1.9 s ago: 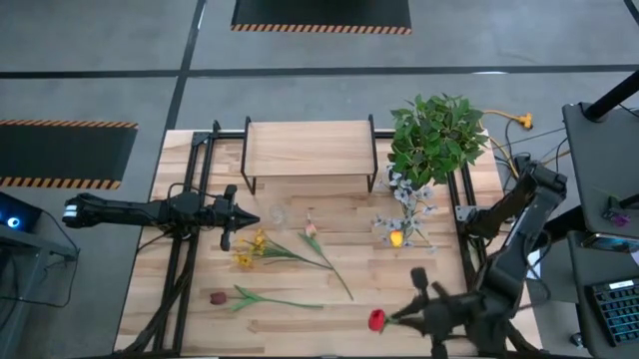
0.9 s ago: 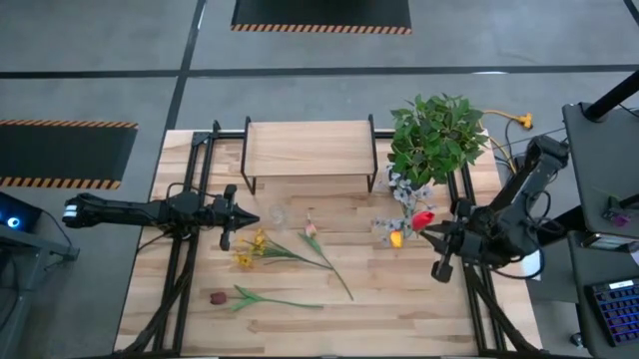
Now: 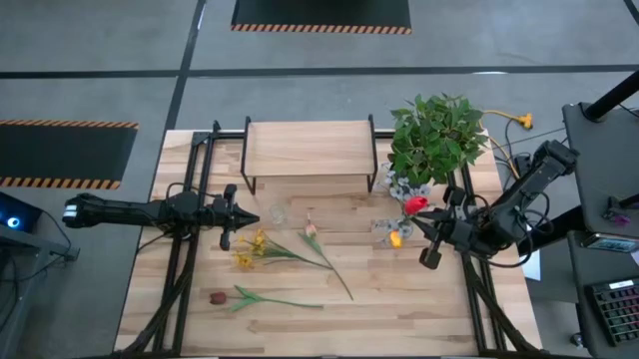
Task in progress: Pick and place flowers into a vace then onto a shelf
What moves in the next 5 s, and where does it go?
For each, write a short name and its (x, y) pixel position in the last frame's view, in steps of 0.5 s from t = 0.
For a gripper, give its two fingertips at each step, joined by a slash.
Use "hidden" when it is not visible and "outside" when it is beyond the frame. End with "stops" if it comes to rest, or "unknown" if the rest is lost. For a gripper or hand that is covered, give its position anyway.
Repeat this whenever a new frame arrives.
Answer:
bright red tulip: (411, 217) (409, 216) (408, 217) (408, 218) (410, 211) (412, 202) (415, 201) (411, 209) (407, 213) (409, 213) (417, 216)
yellow tulip: (396, 235) (395, 233) (395, 233) (395, 233) (396, 233) (396, 233) (398, 233) (398, 234) (390, 230) (382, 216) (385, 222)
robot's right gripper: (405, 213)/(405, 213) (403, 212)/(403, 212) (400, 215)/(400, 214) (402, 216)/(402, 215) (404, 207)/(404, 207) (409, 196)/(409, 196) (412, 198)/(412, 197) (407, 205)/(407, 205) (403, 213)/(403, 213) (403, 214)/(403, 213) (405, 224)/(410, 213)

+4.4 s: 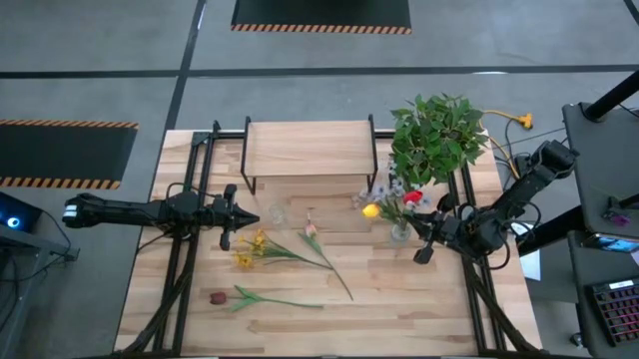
bright red tulip: (408, 212) (415, 218) (422, 214) (420, 219) (421, 223) stops
pale blue blossom sprig: (392, 196) (396, 200) (400, 204) (400, 206) stops
robot's right gripper: (403, 214)/(403, 213) (404, 223)/(407, 214) (414, 229)/(424, 209) (424, 236)/(431, 215) (429, 256)/(435, 234) (425, 252)/(432, 232) (444, 295)/(446, 273) (451, 346)/(449, 325) (416, 326)/(411, 312) (398, 346)/(393, 336) (397, 329)/(396, 324)

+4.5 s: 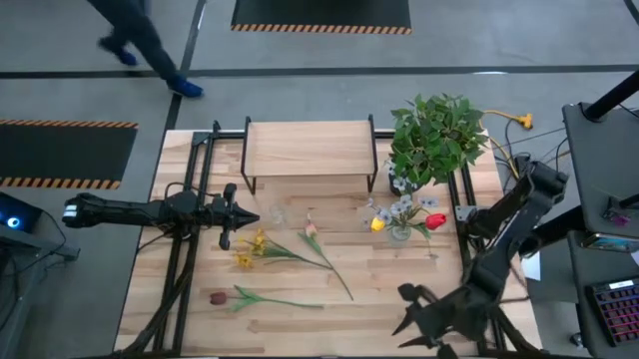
robot's left gripper: (259, 219)/(259, 219) (259, 219)/(259, 219) (259, 218)/(259, 218) (258, 215)/(258, 215) (258, 215)/(258, 215) (258, 215)/(258, 215) (258, 215)/(258, 215) (259, 213)/(258, 217) (255, 201)/(255, 212) (254, 193)/(252, 203) (273, 202)/(273, 207)
robot's right gripper: (398, 346)/(393, 336) (397, 329)/(396, 324) (408, 311)/(406, 307) (420, 296)/(417, 292) (415, 273)/(413, 270) (414, 249)/(413, 246) (419, 254)/(418, 251) stops

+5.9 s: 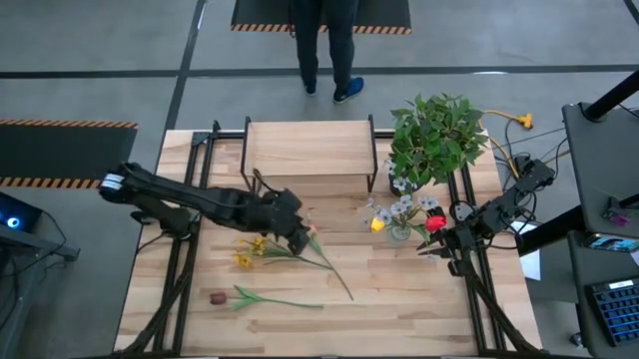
yellow daffodil sprig: (272, 253) (272, 253) (272, 253) (272, 253) (272, 253) (272, 253) (272, 253) (272, 253) (265, 252) (258, 251) (252, 250)
dark maroon tulip: (256, 299) (256, 299) (256, 299) (256, 299) (256, 299) (256, 299) (256, 299) (256, 299) (249, 297) (240, 295) (234, 293)
robot's left gripper: (300, 218)/(306, 226) (312, 231)/(320, 237) (315, 229)/(324, 233) (314, 234)/(323, 238) (312, 238)/(321, 240) (310, 238)/(319, 240) (308, 242)/(318, 243) (308, 244)/(317, 246) (308, 244)/(315, 247) (313, 242)/(313, 242) (326, 244)/(326, 244)

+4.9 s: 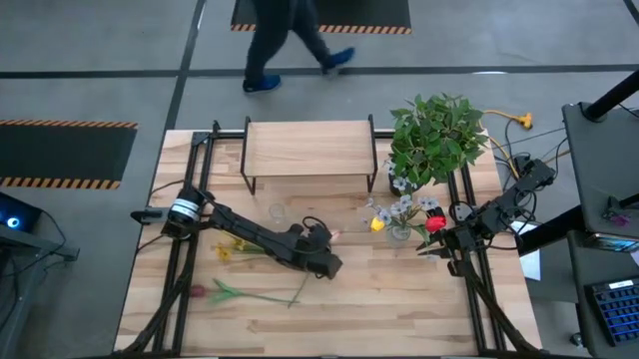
pink tulip: (316, 261) (320, 252) (321, 239) (316, 220) (292, 199) (283, 199) stops
robot's left gripper: (324, 244)/(324, 244) (336, 242)/(336, 242) (334, 224)/(334, 224) (325, 206)/(325, 206) (300, 186)/(300, 186) (277, 185)/(277, 185) (281, 193)/(281, 193) (277, 183)/(280, 190) (274, 183)/(281, 200) (268, 185)/(275, 200) (272, 204)/(276, 213)

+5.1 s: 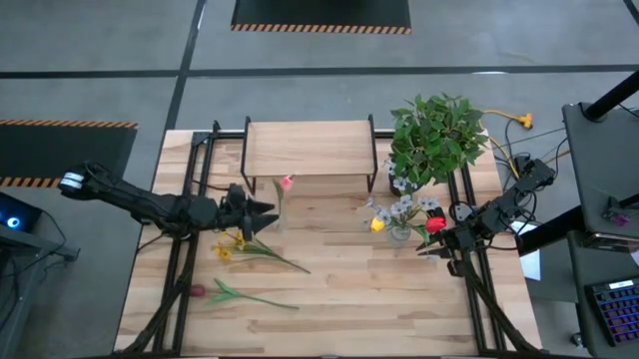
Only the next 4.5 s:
robot's left gripper: (273, 206)/(276, 215) (263, 215)/(275, 217) (255, 236)/(274, 238) (248, 250)/(266, 249) (248, 249)/(265, 247) (252, 246)/(269, 243) (249, 246)/(264, 248) (238, 251)/(252, 251) stops

